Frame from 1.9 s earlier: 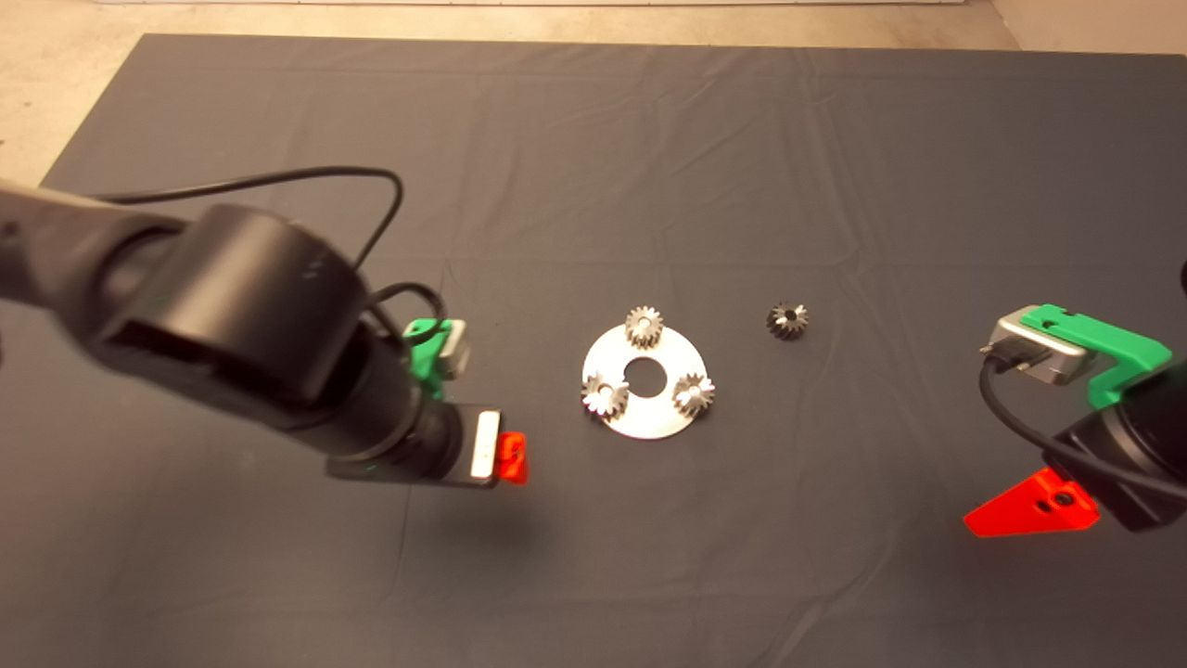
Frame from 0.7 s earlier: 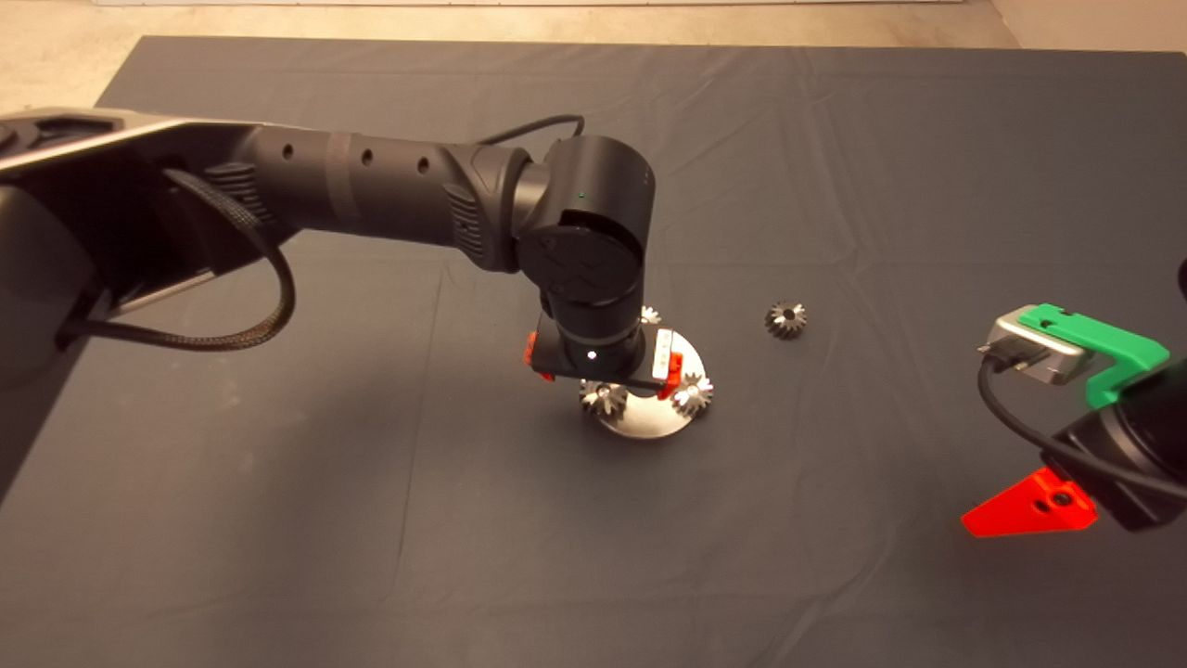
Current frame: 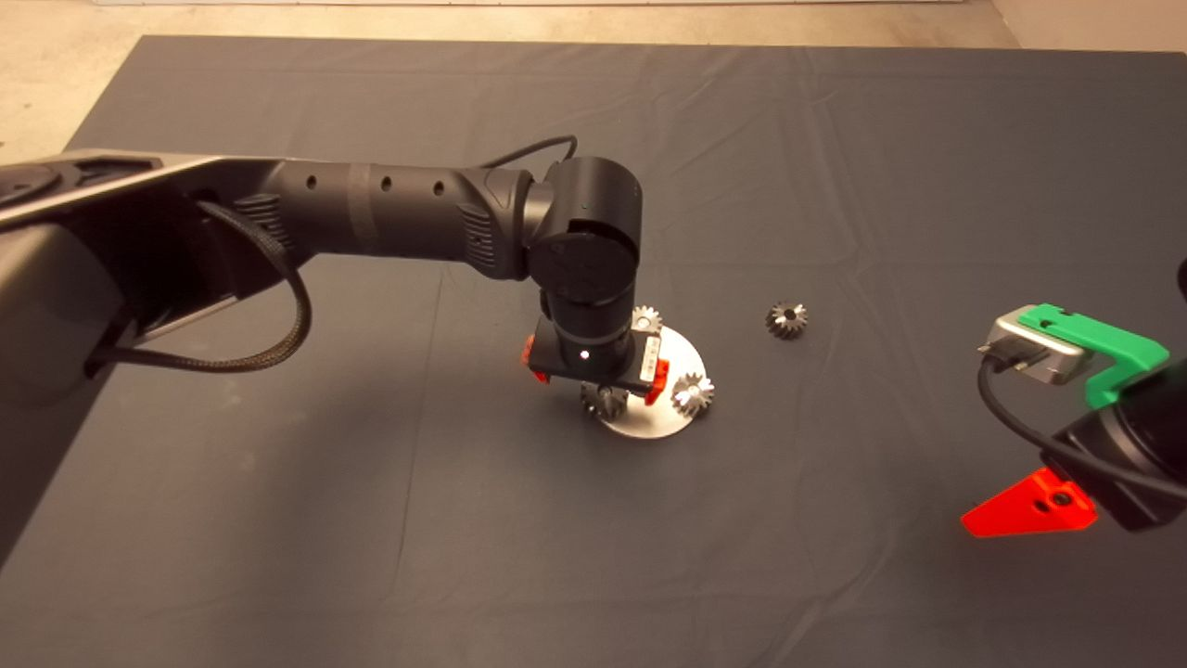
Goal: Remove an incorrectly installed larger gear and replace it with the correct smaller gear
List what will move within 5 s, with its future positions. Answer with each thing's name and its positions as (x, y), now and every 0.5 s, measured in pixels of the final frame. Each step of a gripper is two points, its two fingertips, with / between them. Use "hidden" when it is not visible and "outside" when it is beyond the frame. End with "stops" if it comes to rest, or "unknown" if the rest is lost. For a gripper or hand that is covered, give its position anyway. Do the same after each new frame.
robot's left gripper: (560, 384)/(646, 396) (566, 395)/(644, 408) (577, 394)/(649, 408) (581, 388)/(643, 400) (585, 388)/(640, 399) (588, 390)/(637, 400) stops

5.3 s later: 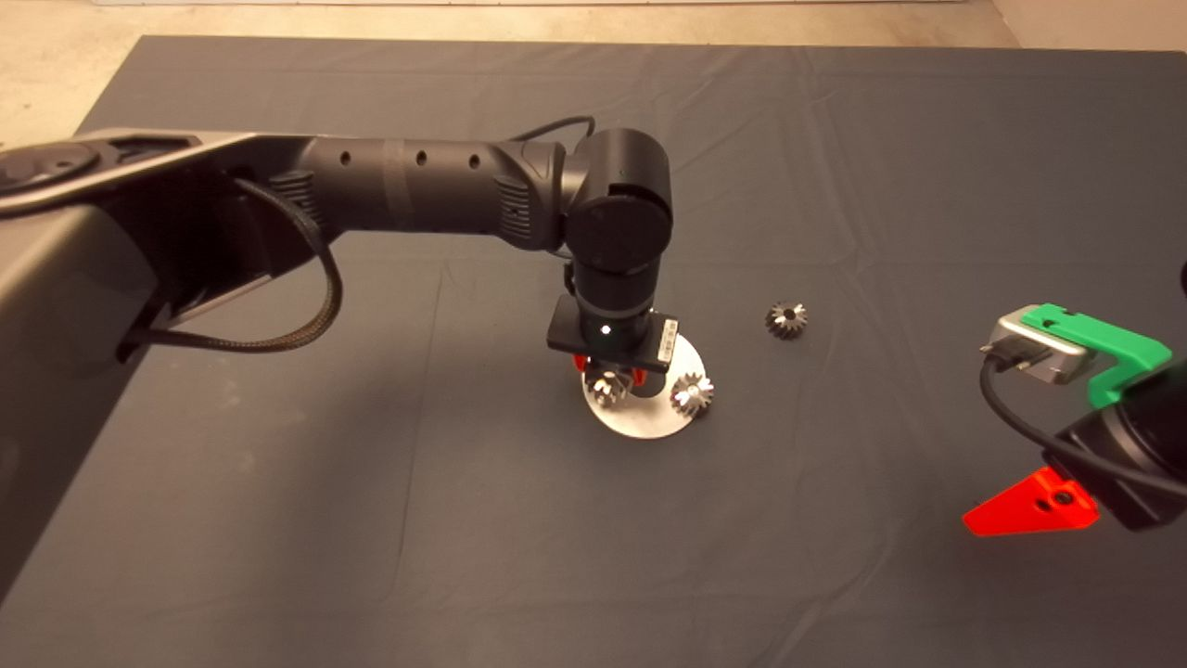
large silver bevel gear: (608, 384) (601, 384) (513, 410) (489, 445) (488, 478) (491, 481) (494, 479) (498, 477) stops
robot's left gripper: (598, 371)/(634, 378) (591, 370)/(629, 375) (505, 407)/(546, 410) (480, 440)/(520, 444) (482, 476)/(521, 479) (486, 481)/(524, 483) (488, 474)/(526, 477) (486, 471)/(529, 474) (487, 474)/(540, 477) (491, 398)/(558, 405) (489, 430)/(567, 437)
robot's right gripper: (986, 529)/(1064, 480) (986, 529)/(1064, 480) (986, 529)/(1064, 480) (987, 529)/(1066, 480) (987, 529)/(1065, 480) (987, 529)/(1065, 480) (987, 529)/(1065, 480) (987, 529)/(1065, 480) (987, 529)/(1065, 479) (974, 439)/(1040, 390) (903, 345)/(965, 296)

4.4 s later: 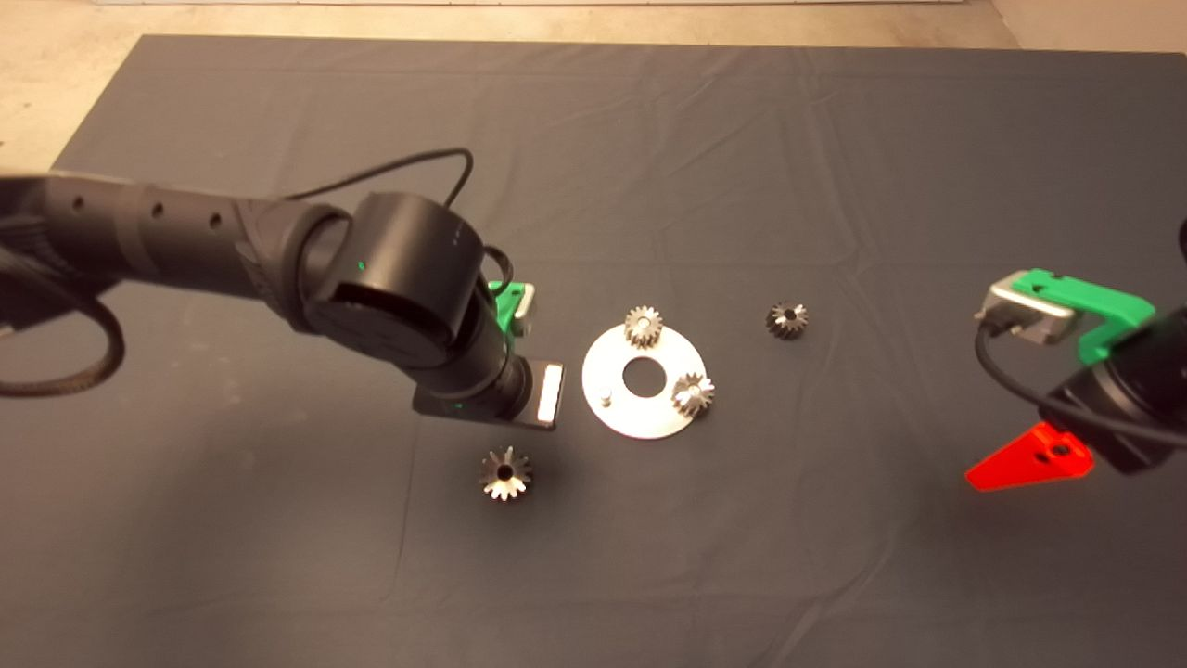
robot's left gripper: (489, 411)/(552, 416) (491, 427)/(567, 434) (484, 432)/(573, 440) (481, 433)/(578, 443) (476, 435)/(583, 445) stops
robot's right gripper: (984, 473)/(1052, 421) (919, 350)/(981, 301) (841, 349)/(896, 306) (799, 332)/(854, 298) (789, 322)/(843, 288) (778, 331)/(829, 294) (771, 345)/(820, 304) (770, 346)/(816, 308) (770, 341)/(813, 306) stops

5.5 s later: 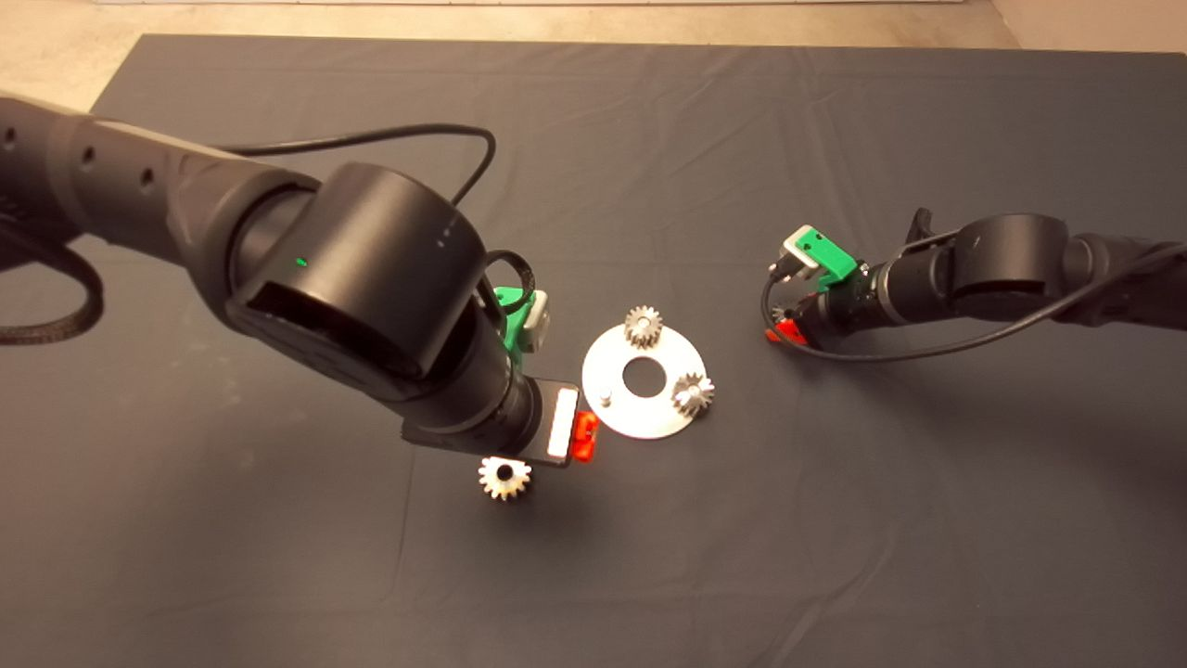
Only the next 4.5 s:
small dark metal bevel gear: (786, 321) (786, 321) (786, 321) (786, 321) (788, 315) (795, 273) (762, 272) (717, 283) (659, 309) (629, 323)
robot's left gripper: (472, 441)/(580, 452) (472, 441)/(580, 452) (471, 443)/(579, 455) (469, 444)/(578, 455) (472, 450)/(581, 462) (472, 460)/(582, 474) (471, 463)/(582, 479) (452, 470)/(564, 487) (414, 482)/(525, 503) (409, 483)/(520, 507)
robot's right gripper: (774, 331)/(803, 307) (776, 329)/(800, 309) (777, 327)/(797, 310) (778, 327)/(797, 311) (774, 328)/(793, 312) (789, 284)/(807, 266) (755, 299)/(767, 278) (712, 282)/(720, 260) (662, 313)/(667, 287) (638, 353)/(639, 322)

